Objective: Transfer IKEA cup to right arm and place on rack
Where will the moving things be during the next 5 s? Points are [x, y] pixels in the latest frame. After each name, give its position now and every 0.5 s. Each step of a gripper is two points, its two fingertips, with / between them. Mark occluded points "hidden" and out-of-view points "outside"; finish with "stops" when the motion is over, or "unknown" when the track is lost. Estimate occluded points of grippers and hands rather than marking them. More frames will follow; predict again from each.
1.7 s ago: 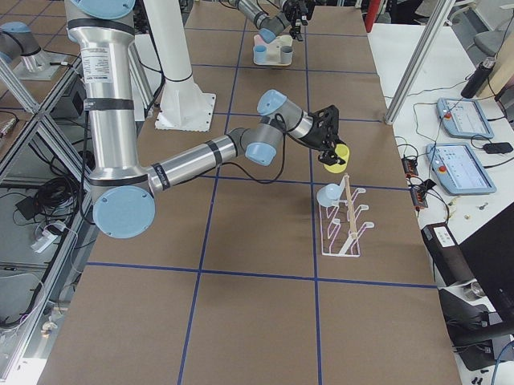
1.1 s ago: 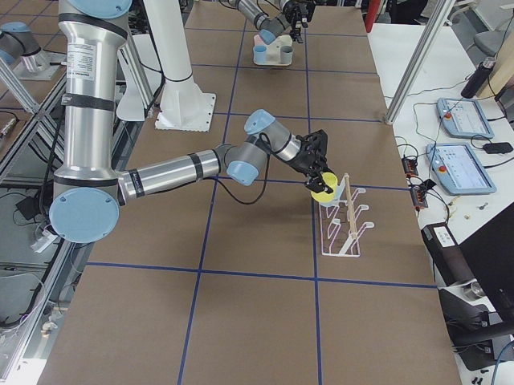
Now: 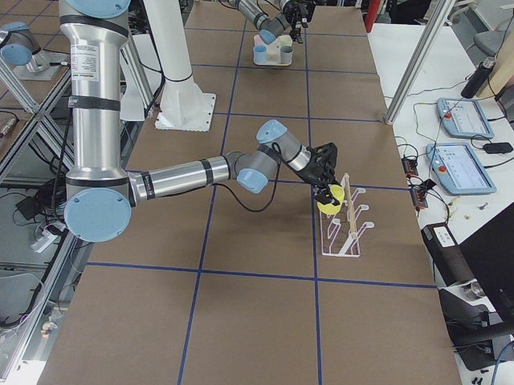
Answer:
robot's left gripper: [300, 42]/[305, 28] [300, 42]/[304, 28] [300, 42]/[304, 28] [300, 42]/[304, 27] [300, 41]/[304, 27] [300, 41]/[304, 27] [303, 41]/[305, 27] [311, 28]/[308, 22] [309, 19]/[304, 21] [306, 20]/[302, 24] [300, 24]/[297, 30]
robot's right gripper: [339, 189]/[338, 204] [341, 190]/[340, 205] [341, 195]/[340, 210] [344, 195]/[342, 210] [344, 192]/[343, 207] [342, 188]/[341, 208] [336, 173]/[336, 193] [324, 148]/[324, 169] [309, 126]/[308, 145] [311, 97]/[310, 114] [305, 93]/[304, 108]

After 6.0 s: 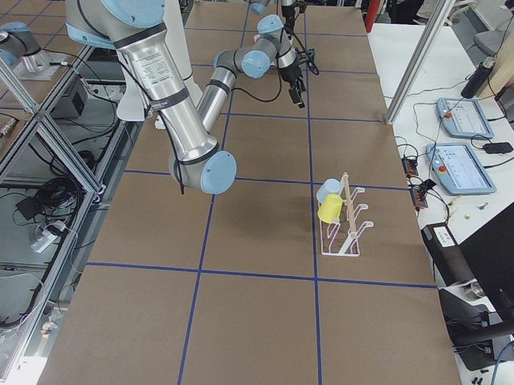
white cup: hidden hidden hidden hidden hidden hidden [308, 27] [305, 32] [301, 38] [300, 23] [299, 8]
robot's left gripper: [291, 36]/[288, 40] [289, 36]/[287, 40] [286, 38]/[285, 40] [285, 34]/[285, 34] [292, 19]/[292, 19] [299, 16]/[299, 16] [306, 22]/[306, 22] [297, 35]/[297, 35] [296, 37]/[296, 37] [296, 28]/[296, 28] [296, 19]/[297, 19]
robot's right gripper: [303, 92]/[302, 107] [303, 92]/[302, 107] [303, 91]/[302, 106] [303, 91]/[302, 106] [303, 91]/[302, 105] [302, 83]/[300, 98] [300, 56]/[293, 74] [305, 38]/[296, 59] [306, 30]/[298, 52] [312, 28]/[302, 51] [311, 19]/[299, 41]

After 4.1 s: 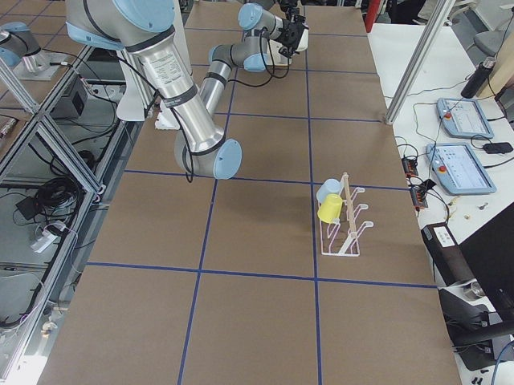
white cup: [300, 38] [299, 20] [299, 8] [300, 10] [302, 14] stops
robot's left gripper: [296, 37]/[296, 36] [296, 26]/[296, 26] [297, 19]/[297, 18] [297, 17]/[298, 17] [299, 18]/[299, 18] [298, 19]/[298, 18] stops
robot's right gripper: [307, 29]/[298, 52] [312, 27]/[302, 50] [311, 18]/[299, 40] [311, 14]/[297, 36] [311, 13]/[297, 34] [313, 12]/[298, 32] [315, 11]/[300, 31] stops

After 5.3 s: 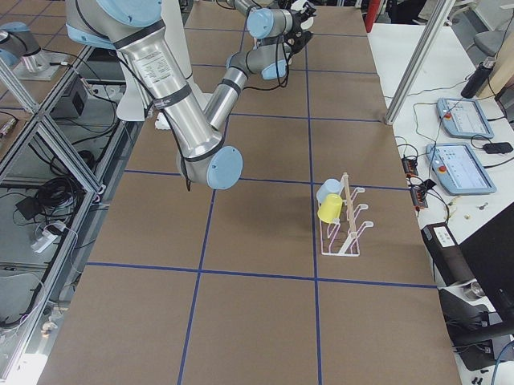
white cup: [303, 18] [306, 21] [310, 25] [317, 36] [328, 59] [329, 108] [322, 167] [324, 200] [329, 207] [332, 208] [335, 210]
robot's left gripper: [298, 23]/[298, 22] [296, 27]/[300, 17] [295, 30]/[301, 15] [295, 31]/[301, 16] [295, 33]/[301, 18] [297, 36]/[303, 21] stops
robot's right gripper: [314, 14]/[302, 27] [313, 13]/[302, 27] [316, 15]/[305, 29] [327, 33]/[317, 49] [339, 62]/[331, 79] [339, 114]/[336, 132] [329, 167]/[328, 184] [338, 192]/[335, 209] [339, 198]/[337, 214] [345, 198]/[343, 214] [349, 200]/[347, 215]

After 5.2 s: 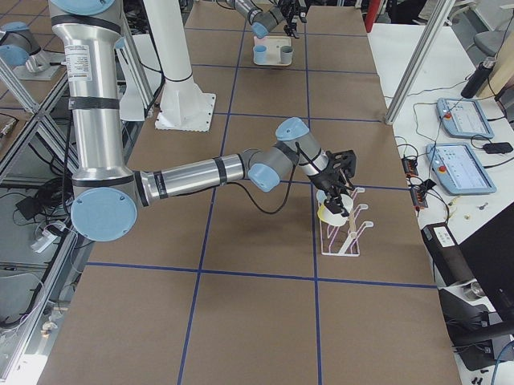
white cup: [337, 210] [338, 214] [339, 217] [340, 221] [338, 226] stops
robot's left gripper: [297, 38]/[304, 23] [297, 38]/[304, 23] [297, 38]/[304, 23] [297, 37]/[304, 23] [297, 37]/[304, 23] [298, 40]/[304, 26] [293, 40]/[295, 32] [283, 33]/[282, 32] [271, 28]/[270, 32] [268, 30]/[267, 36] [262, 30]/[261, 36]
robot's right gripper: [349, 201]/[348, 216] [349, 203]/[347, 217] [350, 207]/[349, 221] [351, 210]/[350, 225] [349, 205]/[348, 226] [341, 193]/[339, 215] [328, 168]/[324, 190] [312, 146]/[308, 168] [306, 136]/[302, 157] [304, 135]/[300, 156] [302, 134]/[298, 155]

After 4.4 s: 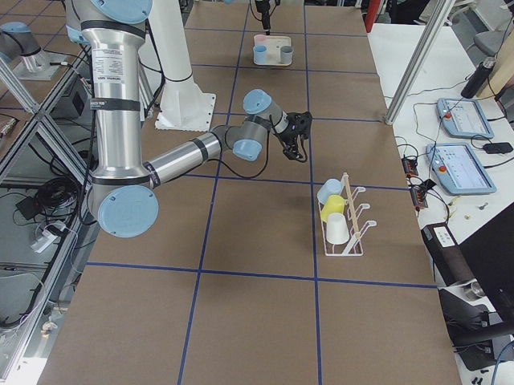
pink cup: [260, 43] [260, 43] [260, 43] [260, 43] [260, 43] [260, 43] [261, 41] [264, 31] [273, 28] [288, 37] [292, 39]
robot's left gripper: [268, 30]/[267, 35] [265, 30]/[264, 36] [257, 31]/[257, 37] [257, 31]/[257, 38] [258, 32]/[258, 39] [259, 34]/[259, 41] [259, 38]/[259, 39] [260, 22]/[260, 22] [273, 23]/[273, 23] [289, 34]/[289, 34] [289, 39]/[289, 39]
robot's right gripper: [305, 135]/[301, 156] [303, 135]/[299, 155] [302, 133]/[298, 154] [301, 131]/[297, 152] [301, 130]/[297, 151] [301, 130]/[297, 151] [301, 130]/[298, 151] [302, 130]/[298, 151] [301, 119]/[296, 140] [302, 83]/[295, 103] [298, 57]/[290, 76]

